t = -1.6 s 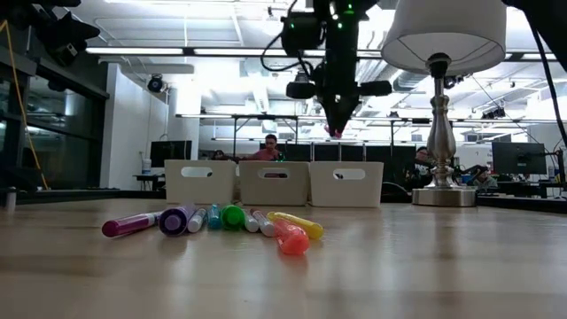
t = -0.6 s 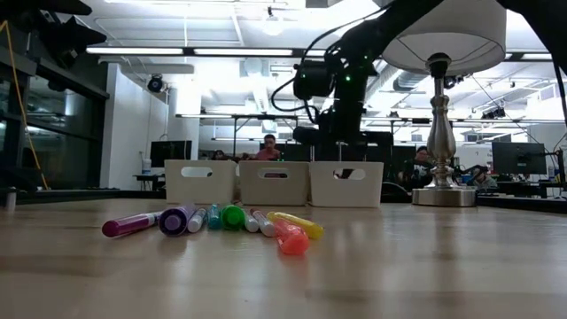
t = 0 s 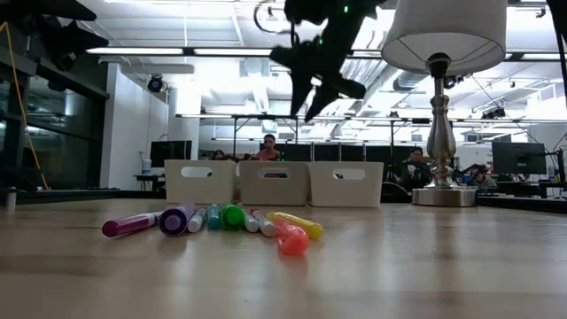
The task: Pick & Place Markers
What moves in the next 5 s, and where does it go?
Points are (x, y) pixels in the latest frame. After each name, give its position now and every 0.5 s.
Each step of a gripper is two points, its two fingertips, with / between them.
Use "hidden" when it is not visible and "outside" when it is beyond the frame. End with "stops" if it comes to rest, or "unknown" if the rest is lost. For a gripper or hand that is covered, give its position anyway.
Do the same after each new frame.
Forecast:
yellow highlighter: (296, 224) (296, 224) (296, 224) (296, 224) (296, 224) (308, 225) (327, 225) (329, 225) stops
robot's left gripper: (107, 45)/(95, 21) (106, 44)/(94, 20) (105, 43)/(92, 18) (100, 36)/(83, 9) (99, 36)/(82, 9) (99, 36)/(82, 9) (99, 36)/(82, 9) (99, 36)/(82, 9) (97, 34)/(77, 6) stops
robot's right gripper: (293, 117)/(305, 122) (308, 107)/(322, 112) (304, 93)/(321, 107) (267, 155)/(291, 167) (271, 218)/(297, 222) (312, 235)/(336, 233) (341, 244)/(372, 244) (345, 245)/(377, 245) (349, 212)/(374, 210) (355, 131)/(390, 137) (330, 182)/(370, 191)

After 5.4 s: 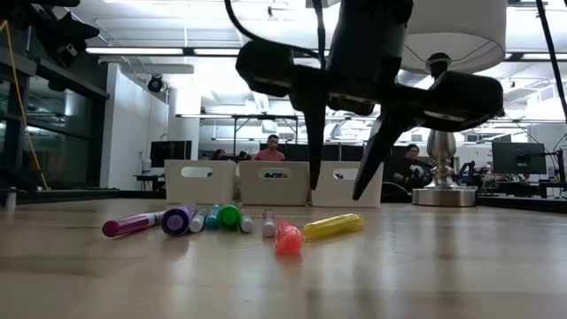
yellow highlighter: (333, 226) (334, 227) (342, 227) (347, 226) (355, 225) (350, 209) (345, 176) (344, 138) (340, 138) (334, 160) (336, 173)
robot's left gripper: (96, 34)/(77, 5) (95, 33)/(75, 5) (95, 33)/(76, 5) (95, 33)/(76, 5) (96, 34)/(76, 5) (96, 34)/(76, 5) (95, 34)/(76, 5) (95, 34)/(76, 5) (95, 34)/(75, 5) (98, 35)/(79, 7) (102, 38)/(86, 12)
robot's right gripper: (316, 191)/(351, 199) (314, 244)/(353, 252) (340, 249)/(375, 251) (345, 245)/(371, 244) (362, 246)/(367, 246) (353, 232)/(357, 232) (346, 154)/(350, 154) (348, 128)/(351, 129) (338, 140)/(340, 140) (330, 159)/(333, 159) (327, 174)/(332, 174)

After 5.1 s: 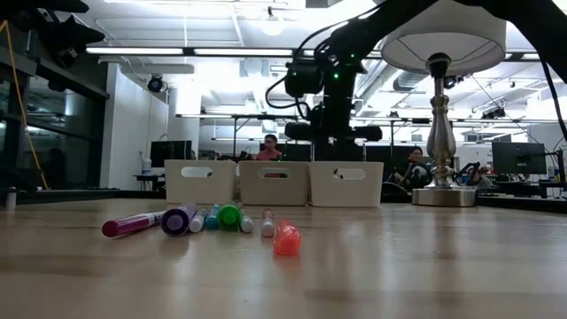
orange-red highlighter: (286, 237) (286, 237) (286, 237) (286, 237) (286, 237) (286, 237) (286, 237) (288, 237) (298, 236) (307, 235) (337, 234)
robot's left gripper: (102, 39)/(87, 12) (105, 42)/(93, 17) (106, 42)/(93, 17) (112, 49)/(105, 25) stops
robot's right gripper: (326, 174)/(333, 174) (317, 170)/(330, 170) (308, 138)/(321, 139) (300, 118)/(314, 122) (317, 99)/(333, 107) (347, 88)/(369, 98) (305, 126)/(336, 140) (266, 179)/(305, 193) (266, 210)/(309, 220) (309, 248)/(352, 249) (349, 252)/(387, 247)

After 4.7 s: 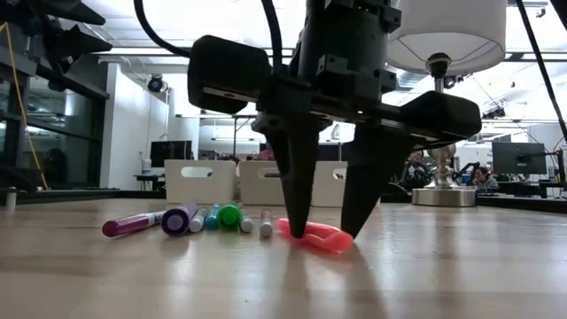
orange-red highlighter: (315, 235) (344, 234) (347, 234) (355, 233) (371, 224) (387, 178) (361, 119) (337, 140) (344, 173) hidden hidden
robot's right gripper: (323, 251)/(364, 250) (351, 252)/(388, 246) (345, 249)/(380, 244) (352, 257)/(374, 252) (367, 251)/(372, 249) (397, 174)/(399, 173) (361, 117)/(363, 116) (340, 136)/(342, 136) (346, 177)/(348, 177) (338, 181)/(351, 180) (333, 130)/(344, 131)

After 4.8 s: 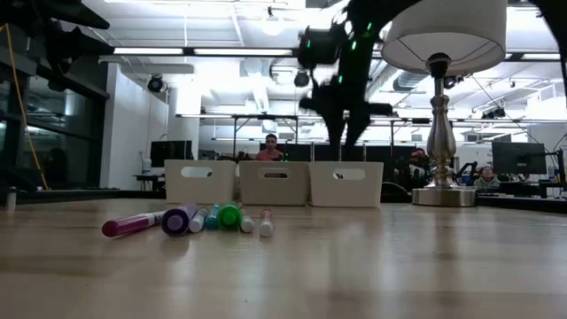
red and white marker: (266, 223) (266, 223) (266, 223) (266, 223) (266, 223) (266, 223) (266, 223) (319, 221) stops
robot's right gripper: (336, 154)/(347, 153) (336, 110)/(344, 113) (345, 88)/(358, 93) (322, 132)/(344, 138) (292, 153)/(317, 158) (265, 186)/(293, 188) (259, 210)/(288, 211) (303, 228)/(331, 224) (314, 231)/(341, 224) (309, 247)/(336, 242) (310, 258)/(334, 250)

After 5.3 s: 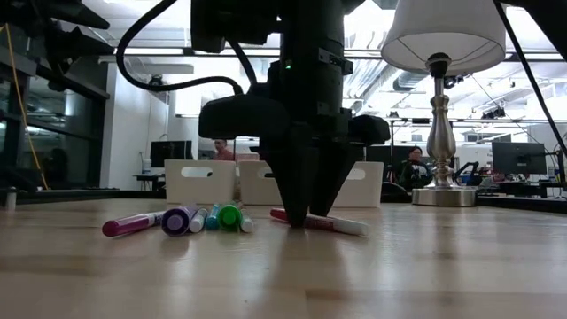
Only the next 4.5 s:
red and white marker: (319, 222) (316, 222) (339, 184) (301, 113) (274, 122) (276, 153) (276, 175) hidden hidden hidden
robot's right gripper: (313, 259)/(331, 252) (322, 255)/(324, 254) (335, 178)/(337, 178) (297, 107)/(298, 107) (269, 116)/(271, 116) (273, 159)/(274, 159) (276, 167)/(279, 168) (270, 162)/(281, 166) (269, 121)/(281, 125) (275, 101)/(289, 106)

